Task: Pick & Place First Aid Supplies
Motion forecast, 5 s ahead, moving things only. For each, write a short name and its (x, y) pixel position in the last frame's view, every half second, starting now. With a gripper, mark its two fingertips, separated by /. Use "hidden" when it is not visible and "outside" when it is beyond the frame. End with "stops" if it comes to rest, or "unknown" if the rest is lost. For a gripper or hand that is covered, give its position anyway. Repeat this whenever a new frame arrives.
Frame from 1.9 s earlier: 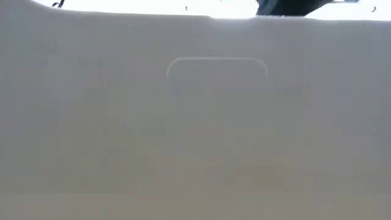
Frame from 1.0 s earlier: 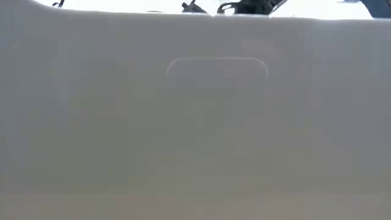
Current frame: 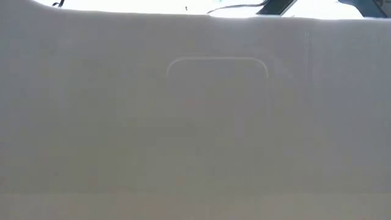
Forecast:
right gripper: (205, 104)/(214, 106) (202, 95)/(210, 97) (200, 86)/(206, 88) (202, 89)/(208, 90) (205, 93)/(211, 95) (205, 89)/(211, 91) (205, 86)/(211, 87) (205, 88)/(211, 90) (207, 96)/(213, 98) (212, 100)/(226, 102) (212, 98)/(232, 100)

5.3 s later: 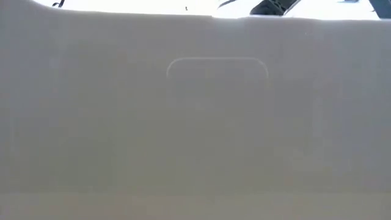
right gripper: (211, 95)/(232, 97) (219, 79)/(244, 80) (235, 64)/(263, 64) (278, 53)/(309, 53) (317, 58)/(347, 58) (328, 71)/(358, 71) (327, 81)/(353, 81) (324, 90)/(344, 90) (321, 99)/(335, 99) (325, 94)/(336, 94) (330, 86)/(340, 86)

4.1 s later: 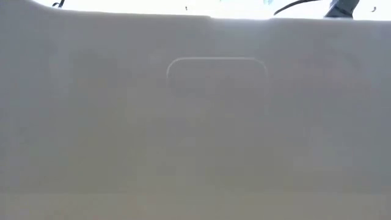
right gripper: (321, 101)/(333, 101) (326, 93)/(337, 93) (331, 85)/(341, 85) (336, 76)/(345, 76) (351, 68)/(360, 68) (342, 77)/(351, 77) (327, 89)/(345, 89) (321, 64)/(345, 64) outside outside outside

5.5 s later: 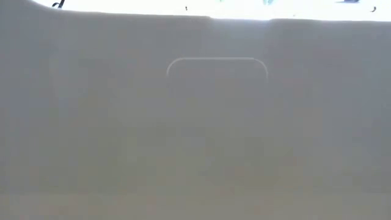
right gripper: outside outside outside outside (355, 69)/(371, 69) (346, 86)/(364, 86) (340, 69)/(364, 69) (351, 54)/(376, 54) (360, 46)/(385, 46) outside outside

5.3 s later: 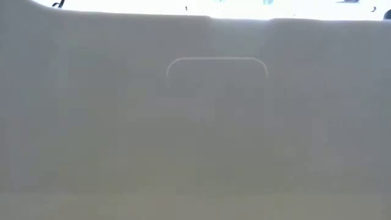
right gripper: outside outside outside (319, 62)/(328, 62) (269, 67)/(278, 67) (238, 65)/(246, 66) (208, 62)/(214, 65) (184, 60)/(190, 63) (171, 57)/(177, 60) (158, 54)/(164, 57) (150, 52)/(156, 55)

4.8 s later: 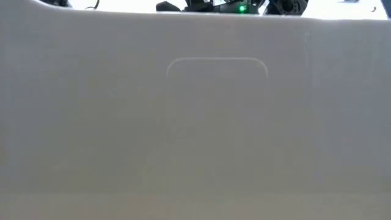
left gripper: (113, 61)/(134, 55) (122, 57)/(141, 51) (129, 54)/(142, 50) (132, 54)/(140, 51) (133, 54)/(139, 51) (131, 55)/(137, 53) (113, 55)/(119, 53) (107, 73)/(113, 71) (107, 67)/(113, 65) (98, 58)/(119, 55) (86, 47)/(111, 44)
right gripper: (150, 52)/(156, 55) (150, 53)/(156, 56) (150, 54)/(156, 57) (148, 53)/(158, 57) (144, 51)/(162, 58) (156, 49)/(174, 56) (177, 58)/(199, 64) (192, 67)/(214, 73) (192, 67)/(214, 73) (192, 66)/(214, 72) (191, 59)/(214, 65)

